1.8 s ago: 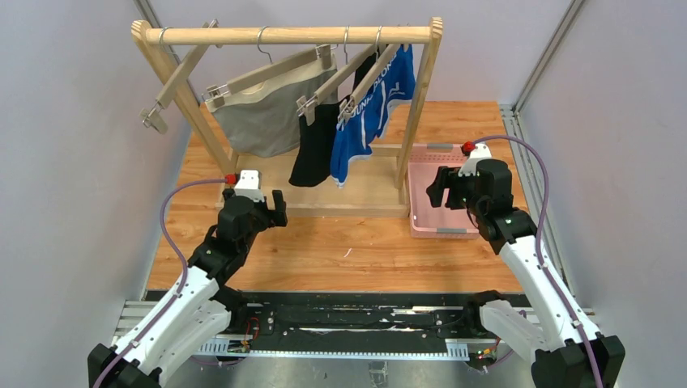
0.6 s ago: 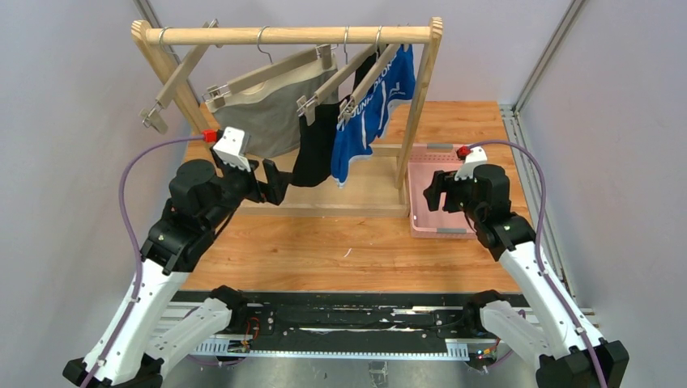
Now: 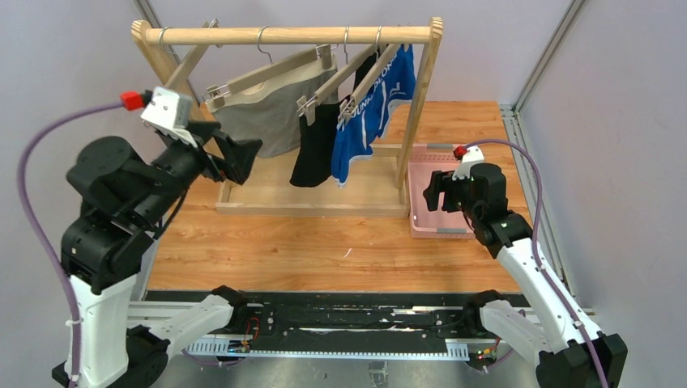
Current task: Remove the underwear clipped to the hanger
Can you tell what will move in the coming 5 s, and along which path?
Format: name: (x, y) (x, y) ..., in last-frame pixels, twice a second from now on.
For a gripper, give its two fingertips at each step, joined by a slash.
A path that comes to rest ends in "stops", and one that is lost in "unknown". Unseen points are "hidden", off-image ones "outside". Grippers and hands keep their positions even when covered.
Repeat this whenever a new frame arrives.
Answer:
grey underwear with cream waistband: (270, 113) (270, 113) (270, 113) (271, 112) (270, 113) (274, 110) (283, 103) (279, 95) (275, 89) (270, 92) (266, 134)
wooden clip hanger: (269, 72) (269, 71) (269, 71) (271, 71) (271, 71) (273, 70) (278, 65) (274, 58) (269, 53) (259, 57) (259, 101)
robot's left gripper: (224, 122)/(263, 137) (222, 95)/(259, 111) (196, 89)/(234, 103) (196, 64)/(235, 79) (216, 66)/(250, 80) (228, 73)/(256, 85) (241, 80)/(259, 88) (251, 83)/(253, 84) (256, 80)/(256, 81) (246, 87)/(247, 88) (243, 137)/(243, 138)
robot's right gripper: (425, 192)/(450, 188) (422, 193)/(446, 189) (418, 194)/(442, 188) (412, 197)/(435, 191) (412, 196)/(436, 189) (412, 196)/(436, 189) (412, 196)/(436, 190) (412, 198)/(435, 192) stops

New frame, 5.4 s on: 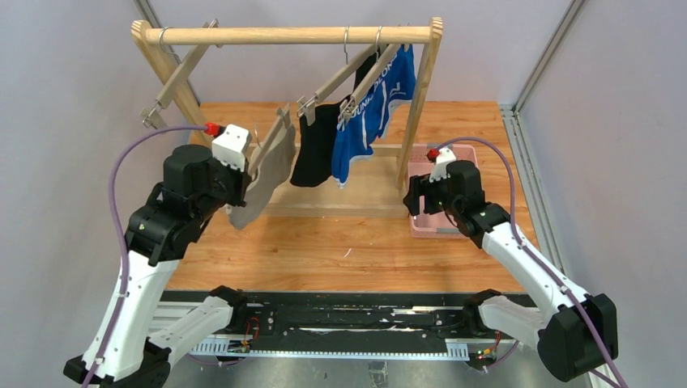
grey underwear with cream waistband: (265, 177) (295, 218) (316, 230) (332, 236) (342, 237) (342, 239) (341, 239) (342, 235) (323, 248) (306, 256) (322, 244)
wooden clip hanger: (265, 146) (294, 198) (312, 209) (327, 212) (336, 214) (338, 216) (336, 218) (337, 214) (338, 211) (343, 197) (357, 176)
black underwear: (325, 131) (327, 137) (338, 136) (348, 133) (353, 130) (351, 129) (345, 127) (348, 126) stops
robot's left gripper: (251, 176)/(251, 177) (278, 216)/(279, 216) (293, 251)/(294, 251) (302, 248)/(303, 248) (315, 224)/(315, 224) (311, 227)/(311, 227) (306, 228)/(307, 228) (308, 225)/(308, 226) (309, 224)/(309, 224) (311, 217)/(311, 217) (324, 193)/(324, 193)
robot's right gripper: (404, 200)/(427, 193) (398, 200)/(420, 192) (380, 191)/(395, 178) (374, 199)/(382, 181) (374, 198)/(383, 178) (380, 187)/(388, 167) (380, 202)/(383, 182) (381, 203)/(381, 190) (381, 200)/(381, 191) (384, 202)/(390, 182) (387, 206)/(398, 186)

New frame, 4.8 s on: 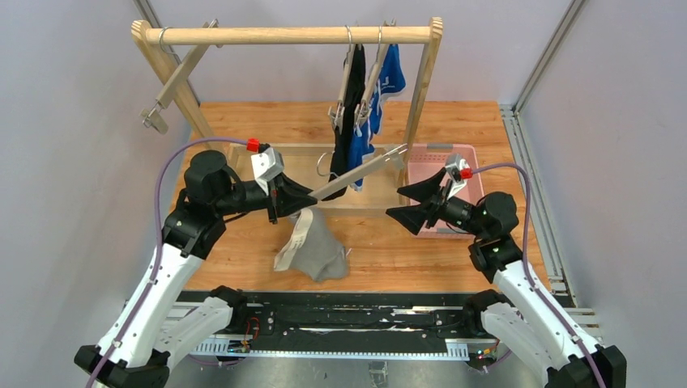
grey underwear with cream waistband: (313, 248) (338, 238) (336, 246) (338, 241) (340, 239) (341, 237) (343, 236) (347, 241) stops
wooden clip hanger: (351, 176) (368, 178) (372, 177) (373, 173) (373, 169) (373, 165) (370, 161) (372, 164) stops
robot's left gripper: (317, 198)/(317, 199) (338, 196)/(338, 197) (341, 196)/(341, 197) (343, 189)/(343, 190) (345, 187)/(345, 187) (345, 187)/(345, 187) (342, 186)/(342, 186) (345, 192)/(345, 192) stops
robot's right gripper: (387, 209)/(397, 189) (386, 185)/(396, 164) (382, 169)/(389, 148) (373, 183)/(376, 159) (366, 173)/(367, 157) (362, 168)/(363, 155) (363, 174)/(364, 153) (367, 173)/(369, 149) (365, 168)/(366, 153) (362, 171)/(362, 155) (361, 166)/(361, 162)

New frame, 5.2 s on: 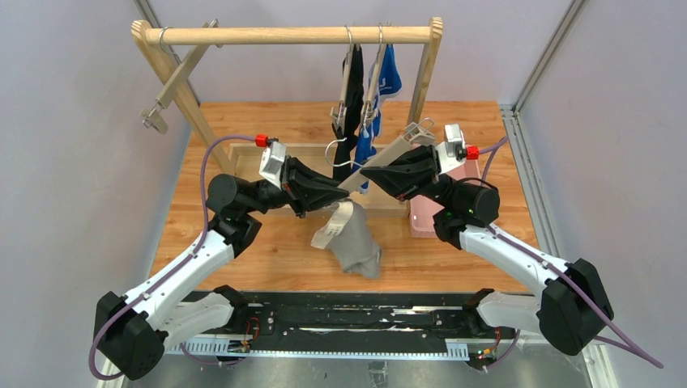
grey underwear with cream waistband: (349, 239) (350, 241) (351, 242) (352, 242) (354, 253) (356, 264) stops
wooden clip hanger: (376, 164) (380, 167) (380, 168) (380, 169) (380, 169) (380, 170) (376, 174) (372, 175) (368, 173) (366, 173) (360, 172)
robot's left gripper: (348, 190)/(348, 191) (345, 186)/(346, 200) (340, 189)/(341, 214) (341, 203)/(341, 209) (341, 204)/(341, 209) (342, 195)/(342, 207) (339, 194)/(339, 208) (343, 194)/(343, 204) (345, 200)/(345, 201) (341, 203)/(341, 203) (337, 203)/(337, 203)
robot's right gripper: (362, 166)/(362, 163) (365, 170)/(364, 166) (366, 171)/(366, 168) (366, 172)/(365, 168) (366, 173)/(366, 169) (365, 172)/(365, 168) (363, 176)/(363, 172) (358, 178)/(357, 174) (352, 177)/(352, 173) (350, 178)/(350, 175) (348, 193)/(344, 165)

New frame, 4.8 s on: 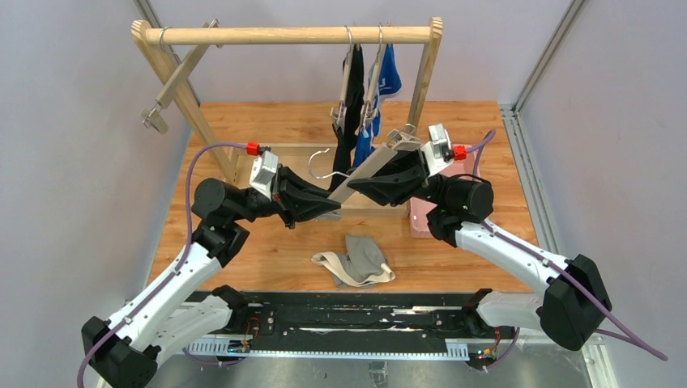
grey underwear with cream waistband: (356, 264) (356, 264) (356, 264) (356, 263) (354, 261) (352, 258) (365, 247) (418, 207) (461, 187) (477, 179) (468, 177)
wooden clip hanger: (364, 170) (338, 171) (269, 154) (267, 153) (265, 135) (262, 118) (257, 100) (257, 79) (238, 59) (224, 55) (226, 64)
robot's left gripper: (340, 202)/(340, 203) (329, 205)/(329, 206) (251, 186)/(252, 186) (258, 185)/(258, 185) (254, 150)/(254, 150) (261, 129)/(262, 129) (245, 131)/(246, 131) (247, 110)/(248, 110) (234, 90)/(234, 90) (217, 84)/(217, 84) (212, 89)/(230, 93)
robot's right gripper: (349, 181)/(347, 171) (346, 196)/(343, 168) (354, 213)/(363, 188) (360, 258)/(369, 236) (360, 278)/(369, 256) (346, 263)/(348, 260) (370, 247)/(371, 245) (428, 214)/(430, 213) (480, 200)/(482, 200) (477, 197)/(480, 197) (469, 193)/(471, 193)

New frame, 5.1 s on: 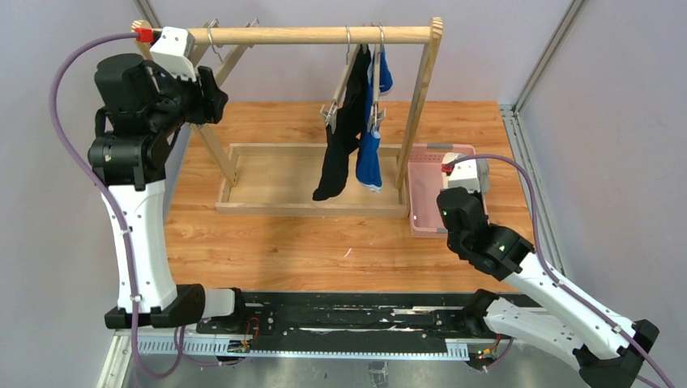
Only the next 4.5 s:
grey underwear with cream waistband: (466, 177) (455, 177) (448, 186) (442, 195) (437, 201) stops
black underwear: (343, 129) (339, 129) (338, 129) (338, 129) (339, 127) (341, 123) (330, 117) (324, 108) (318, 112) (303, 155)
wooden clip hanger: (343, 78) (342, 77) (342, 77) (342, 77) (343, 76) (343, 73) (342, 69) (329, 62) (318, 64) (303, 112)
robot's left gripper: (204, 91)/(226, 95) (161, 101)/(192, 103) (199, 84)/(223, 90) (287, 52)/(306, 61) (322, 64)/(338, 74) (329, 74)/(341, 81) (333, 82)/(334, 83) (327, 82)/(328, 82) (305, 79)/(305, 79) (293, 119)/(294, 120)
robot's right gripper: (468, 191)/(470, 191) (457, 183)/(459, 183) (438, 183)/(463, 180) (437, 180)/(463, 177) (434, 186)/(458, 183) (435, 188)/(459, 184) (435, 189)/(459, 186) (434, 191)/(458, 188) stops

